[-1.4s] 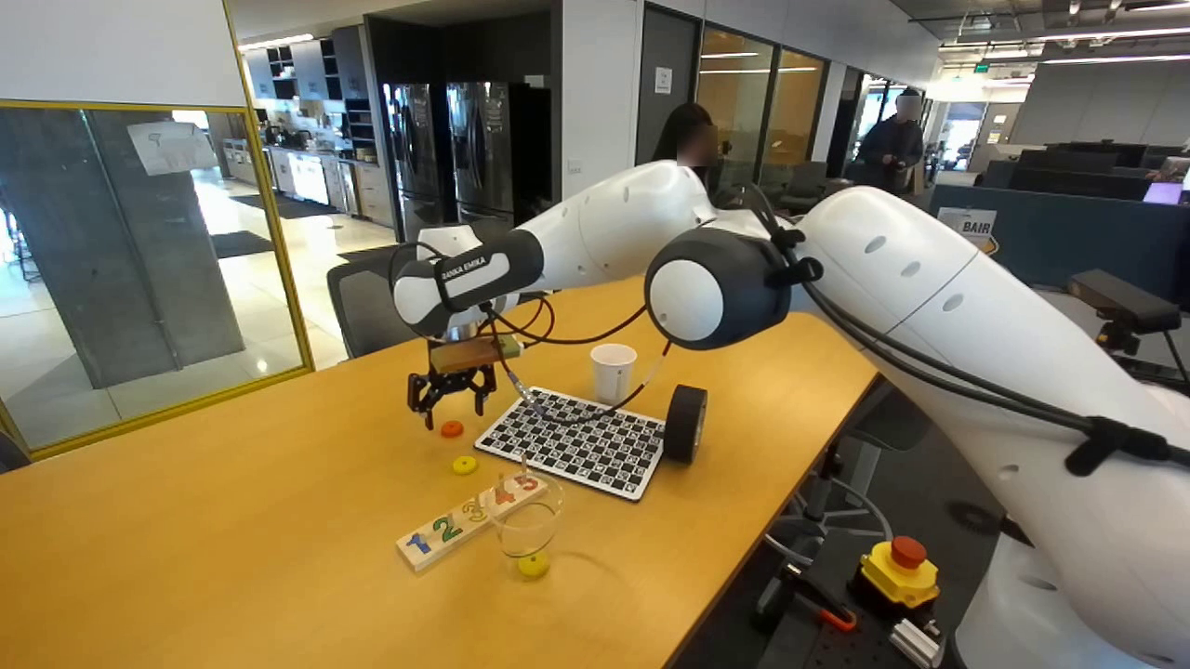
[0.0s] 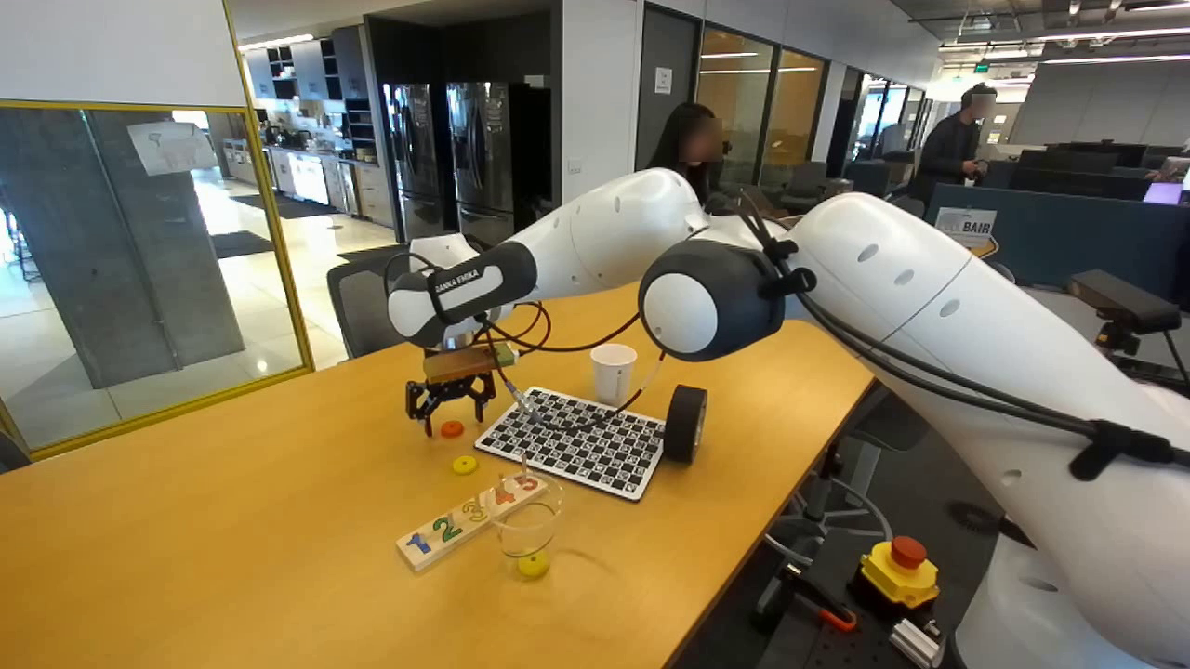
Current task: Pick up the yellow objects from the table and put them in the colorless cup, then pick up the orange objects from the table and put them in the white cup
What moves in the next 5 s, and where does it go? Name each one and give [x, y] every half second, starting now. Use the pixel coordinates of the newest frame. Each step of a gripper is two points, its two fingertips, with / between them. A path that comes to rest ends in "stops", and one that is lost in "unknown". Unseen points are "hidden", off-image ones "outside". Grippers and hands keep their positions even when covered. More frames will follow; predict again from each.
orange ring: [452, 429] [454, 423] [456, 416] [465, 401] [504, 355] [556, 352] [591, 357] [609, 356] stops
gripper: [480, 420]/[433, 434] [478, 420]/[436, 432] [468, 423]/[447, 429] [473, 397]/[452, 401] [517, 352]/[497, 355] [570, 350]/[550, 352] [609, 358]/[588, 359] [621, 355]/[601, 354] stops

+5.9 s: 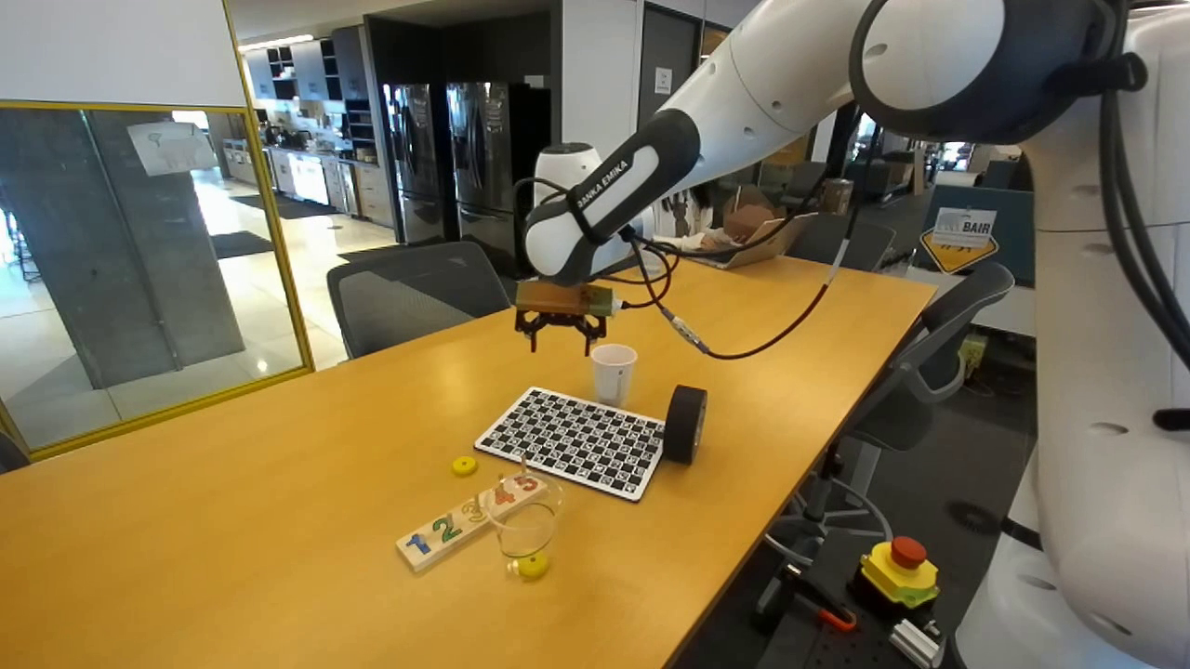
gripper: [585, 352]/[537, 349] [521, 394]/[466, 399] [502, 431]/[446, 441] [490, 448]/[433, 457] [490, 455]/[435, 463] [492, 455]/[437, 462] [492, 458]/[437, 466] [491, 461]/[436, 469] [491, 463]/[436, 472] [477, 464]/[449, 468] [474, 455]/[449, 459]

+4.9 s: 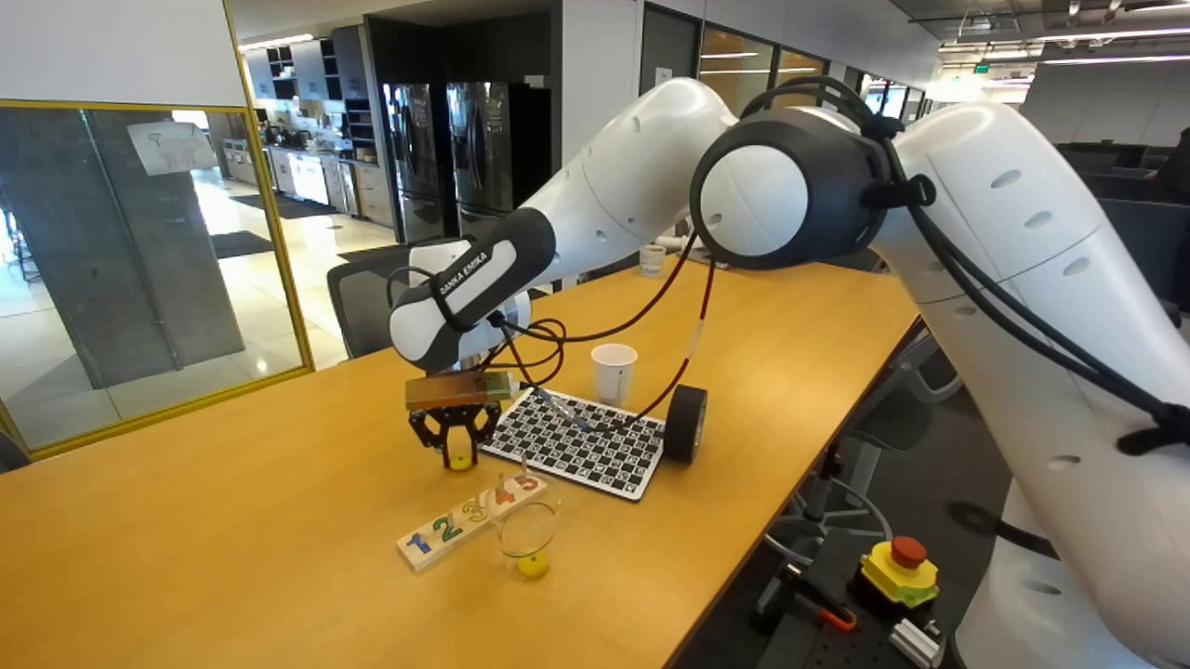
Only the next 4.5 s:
yellow ring: [459, 461] [459, 428] [488, 452] [519, 481] [532, 485] [532, 490] [526, 553] stops
gripper: [475, 459]/[450, 463] [474, 426]/[448, 429] [500, 439]/[471, 446] [534, 475]/[502, 486] [546, 478]/[515, 488] [546, 484]/[515, 493] [560, 473]/[498, 491] [628, 390]/[560, 415] [737, 316]/[688, 352] [798, 314]/[766, 348]

